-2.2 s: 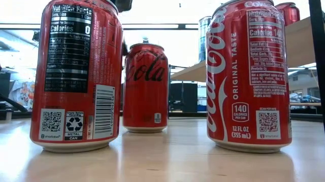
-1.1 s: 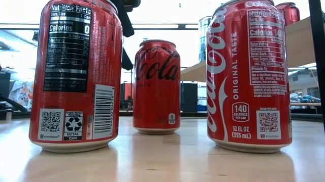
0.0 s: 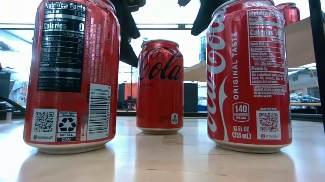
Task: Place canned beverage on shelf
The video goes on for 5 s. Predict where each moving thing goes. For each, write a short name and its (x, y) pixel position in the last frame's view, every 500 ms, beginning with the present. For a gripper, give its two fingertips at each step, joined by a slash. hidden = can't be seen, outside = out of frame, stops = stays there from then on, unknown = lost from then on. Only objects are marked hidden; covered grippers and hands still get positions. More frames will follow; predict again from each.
red Coke Zero can with black lettering: (160, 87) (160, 87) (160, 87) (159, 87) (155, 88) (155, 88) (156, 88) (150, 89) stops
robot's left gripper: (140, 68)/(138, 41) (130, 79)/(142, 66) (134, 77)/(146, 62) (132, 77)/(143, 59) (123, 78)/(129, 56) (115, 81)/(125, 72) (128, 78)/(142, 66) (122, 77)/(131, 58) (110, 81)/(121, 74) (121, 83)/(138, 76) (112, 84)/(122, 70)
robot's right gripper: outside/(195, 31) (170, 18)/(186, 41) (181, 44)/(189, 56) (176, 48)/(183, 58) (180, 56)/(187, 58) (184, 41)/(190, 53) (165, 35)/(175, 51) (173, 55)/(182, 59) (172, 36)/(179, 51) (156, 48)/(169, 59) (173, 66)/(180, 66)

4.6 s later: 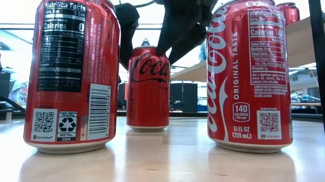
red Coke Zero can with black lettering: (148, 89) (147, 89) (146, 89) (146, 89) (146, 89) (146, 89) (145, 75) (142, 32) (198, 3) hidden hidden
robot's left gripper: (121, 83)/(136, 75) (109, 84)/(118, 71) (94, 86)/(100, 80) (76, 57)/(79, 43) (62, 37)/(67, 12) (58, 33)/(64, 4) (58, 33)/(64, 4) (60, 33)/(66, 5) (60, 33)/(66, 5) (61, 32)/(66, 4) (63, 30)/outside
robot's right gripper: (160, 52)/(171, 61) (173, 66)/(180, 67) (161, 34)/(170, 52) (137, 18)/(149, 41) (125, 31)/(137, 51) (136, 58)/(144, 72) (137, 55)/(144, 68) outside/(139, 22) outside outside outside

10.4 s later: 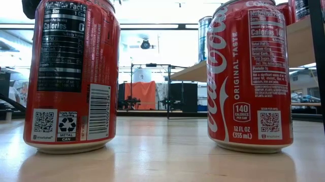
robot's right gripper: outside outside outside outside outside outside outside/(295, 1) outside/(296, 0) outside outside outside

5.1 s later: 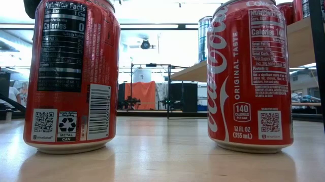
red Coca-Cola Original can: (248, 76) (248, 76) (248, 76) (248, 76) (248, 76) (248, 76) (253, 76) (254, 70) (241, 16) (232, 3) (231, 0)
robot's left gripper: (68, 29)/(70, 0) (71, 26)/outside outside outside outside outside outside stops
robot's right gripper: outside outside outside outside outside outside/(217, 18) (285, 17)/(225, 51) (274, 15)/(227, 48) outside/(231, 11) outside outside

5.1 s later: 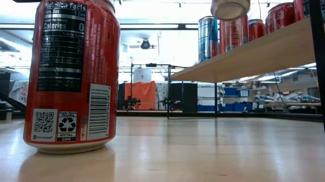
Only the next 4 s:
red Coca-Cola Original can: (231, 0) (256, 9) (254, 10) stops
robot's right gripper: outside outside/(258, 2) outside/(256, 8) outside/(254, 9) outside/(254, 9) outside/(253, 10) outside/(249, 0) outside outside

